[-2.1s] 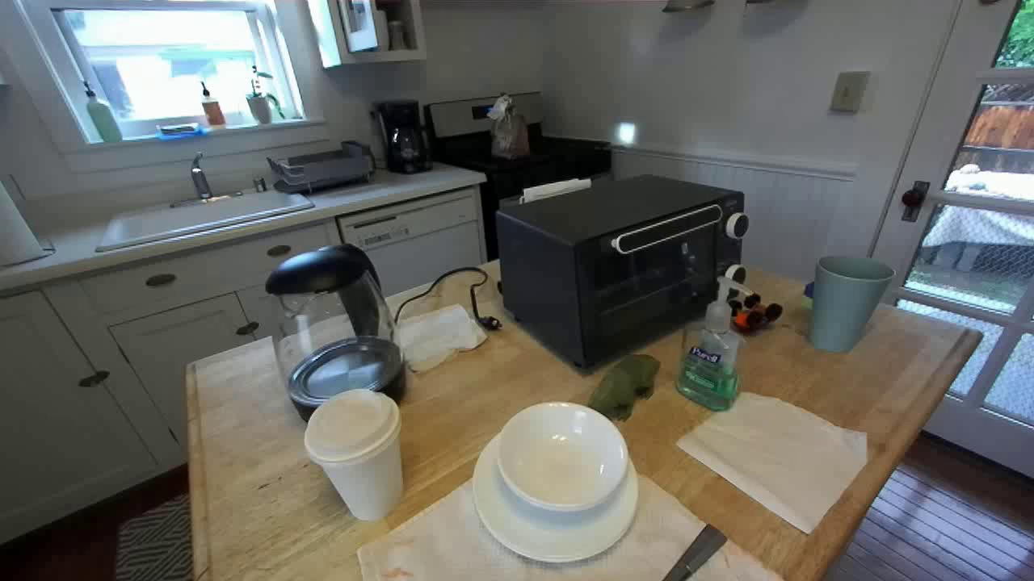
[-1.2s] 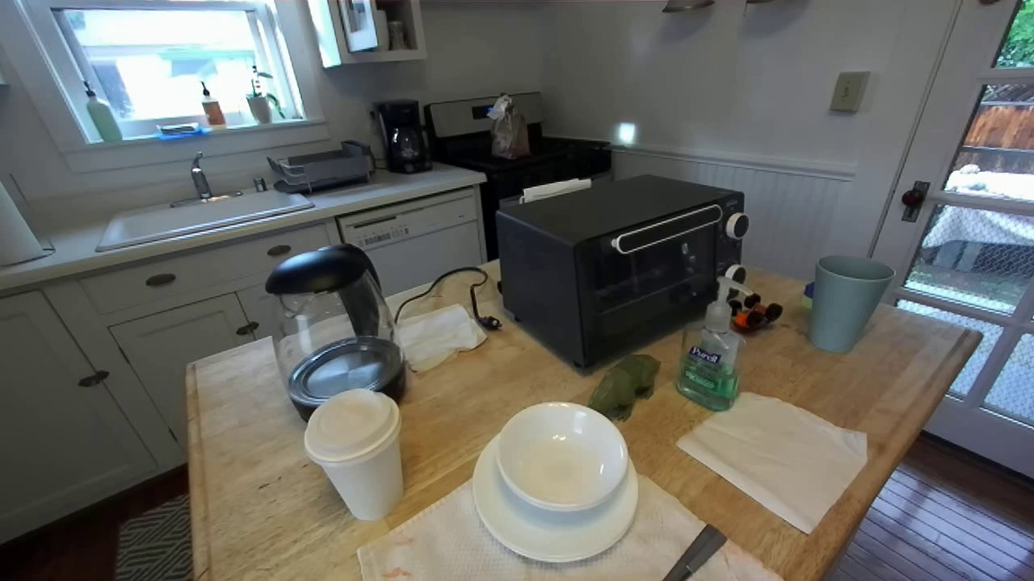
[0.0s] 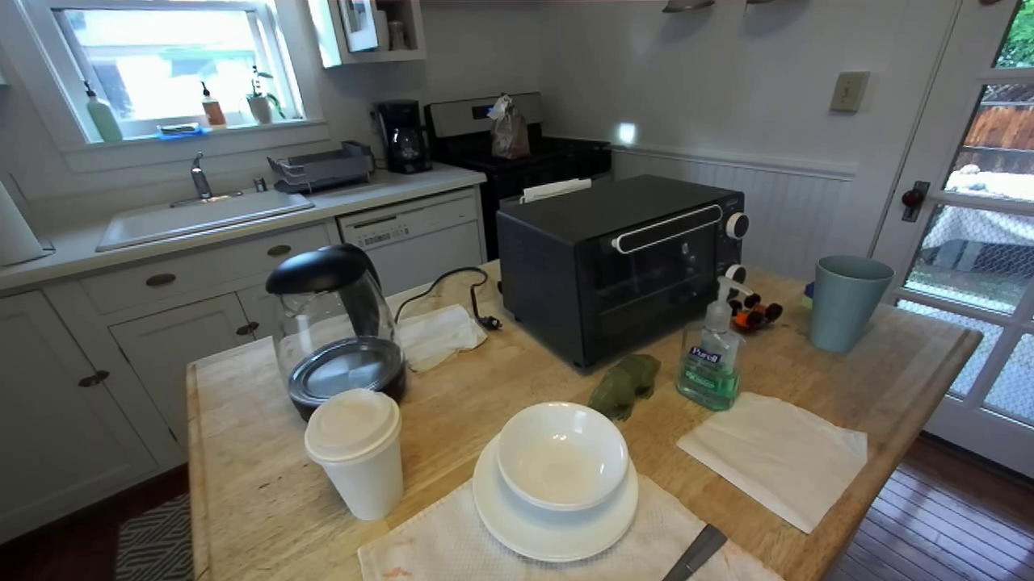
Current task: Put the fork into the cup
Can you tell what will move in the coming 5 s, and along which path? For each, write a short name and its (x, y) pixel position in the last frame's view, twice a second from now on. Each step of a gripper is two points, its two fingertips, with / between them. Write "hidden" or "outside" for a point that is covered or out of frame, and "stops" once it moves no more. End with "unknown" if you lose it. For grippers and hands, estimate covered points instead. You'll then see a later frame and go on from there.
gripper: outside outside outside/(984, 299) (936, 364)/(841, 340) (900, 460)/(792, 435) (894, 484)/(785, 460) (880, 537)/(764, 510) outside/(690, 551) outside/(647, 568) outside/(615, 574) outside

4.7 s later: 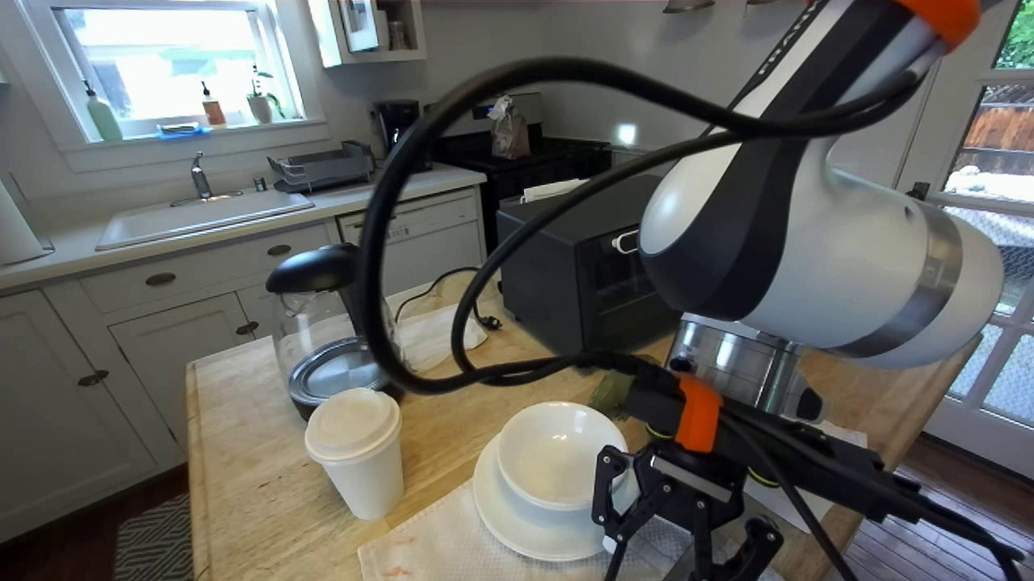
metal fork: (674, 576) (674, 576) (674, 576) (674, 576) (674, 576) (674, 576) (674, 576) (674, 576) (674, 576) (674, 576) (647, 577)
gripper: outside outside outside outside/(587, 569) outside outside outside outside outside/(594, 577) outside outside

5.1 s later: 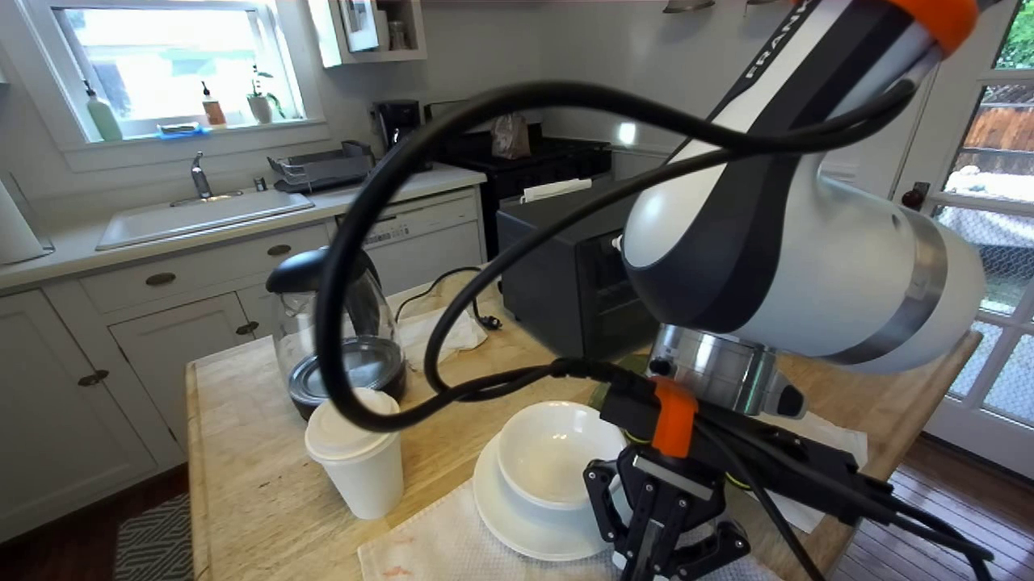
metal fork: (638, 578) (629, 565) (622, 555) (632, 562) (641, 568) (636, 571) (634, 573) (635, 574) (635, 575) (621, 572) (649, 575)
gripper: outside outside (626, 559)/(615, 553) (637, 563)/(626, 556) outside/(627, 569) outside outside outside outside/(589, 555) outside/(596, 567) outside/(593, 573)

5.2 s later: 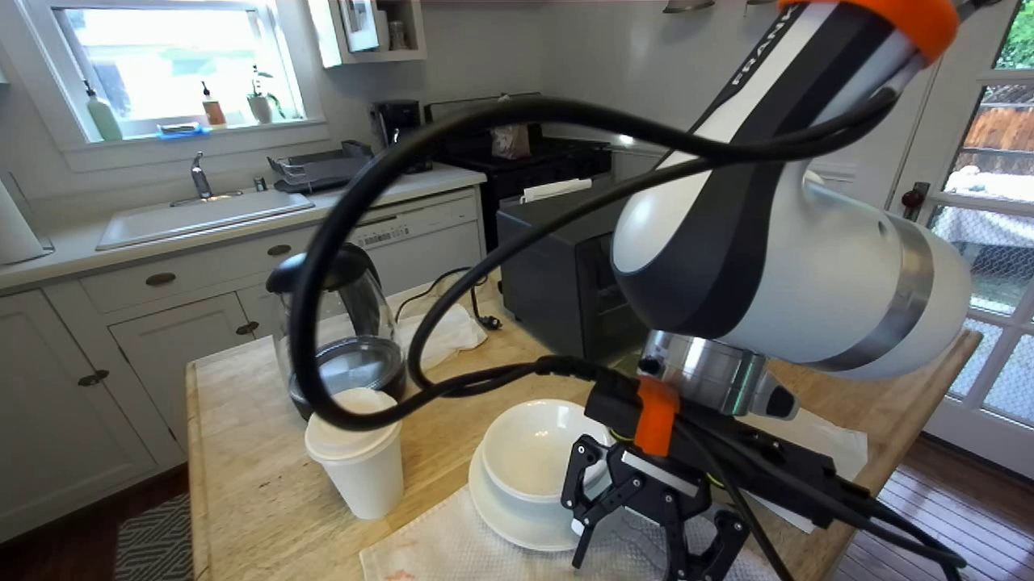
gripper: outside/(584, 566) (645, 576)/(553, 521) (647, 577)/(552, 525) outside/(566, 557) outside/(587, 579) outside outside outside outside outside outside

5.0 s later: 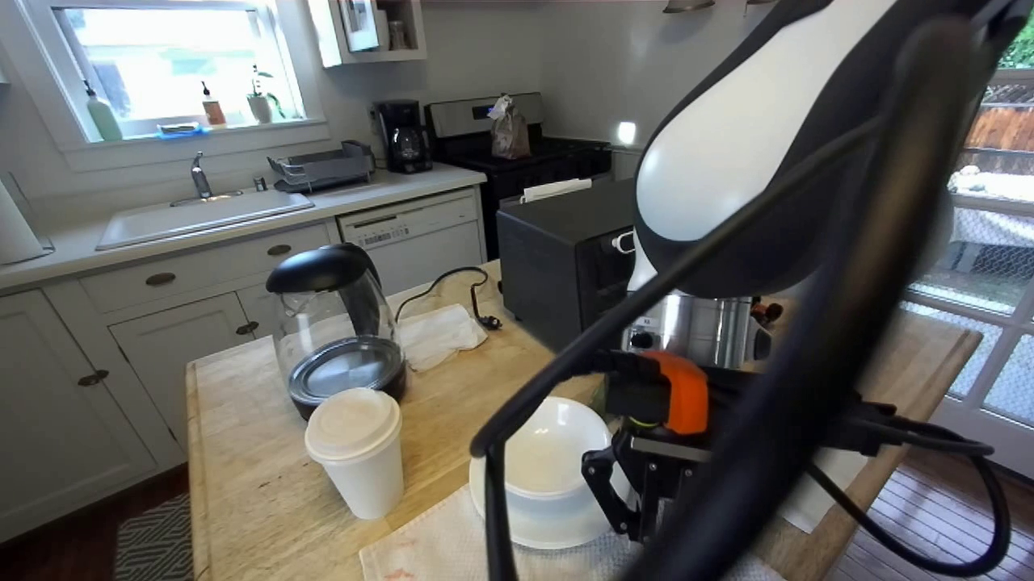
metal fork: (659, 566) (650, 557) (674, 530) (701, 501) (718, 449) (772, 393) (831, 348) (872, 321) (904, 290) (912, 253) (919, 222)
gripper: outside (654, 568)/(642, 565) (686, 523)/(676, 518) (711, 504)/(700, 500) (717, 455)/(707, 451) (774, 405)/(764, 401) (844, 350)/(833, 347) (901, 307)/(889, 305) (910, 298)/(899, 296) (922, 240)/(911, 240) (927, 203)/(917, 203)

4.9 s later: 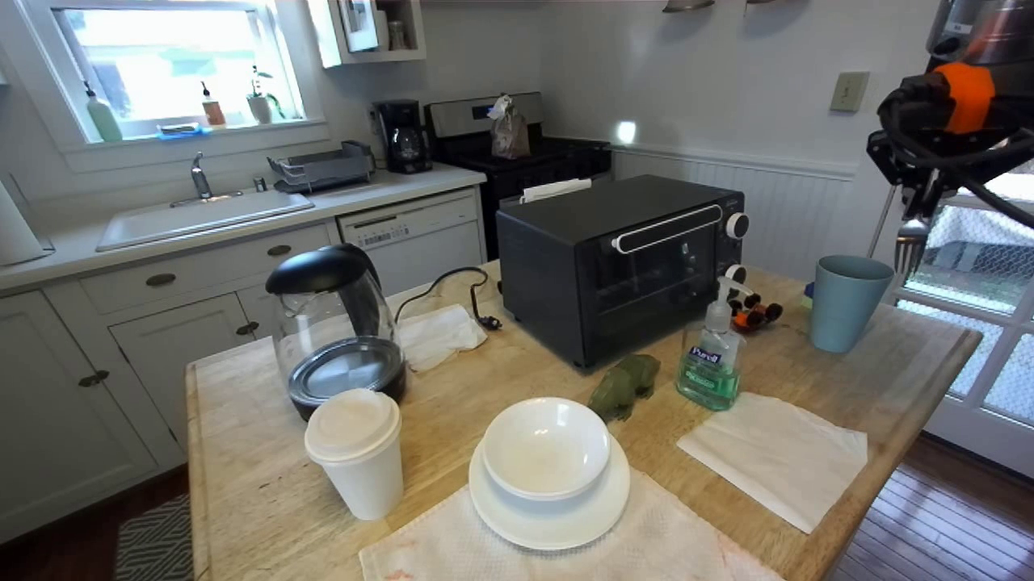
metal fork: (918, 226) (923, 211) (927, 197) (899, 208) (882, 224) (866, 252) (856, 273) (848, 287) stops
gripper: (922, 211)/(911, 211) (935, 197)/(925, 196) (929, 190)/(919, 190) (892, 205)/(884, 205) (882, 222)/(874, 222) (867, 246)/(860, 246) (860, 263)/(853, 263) (857, 273)/(842, 272) (874, 270)/(820, 265) (865, 269)/(823, 265) (852, 267)/(830, 265)

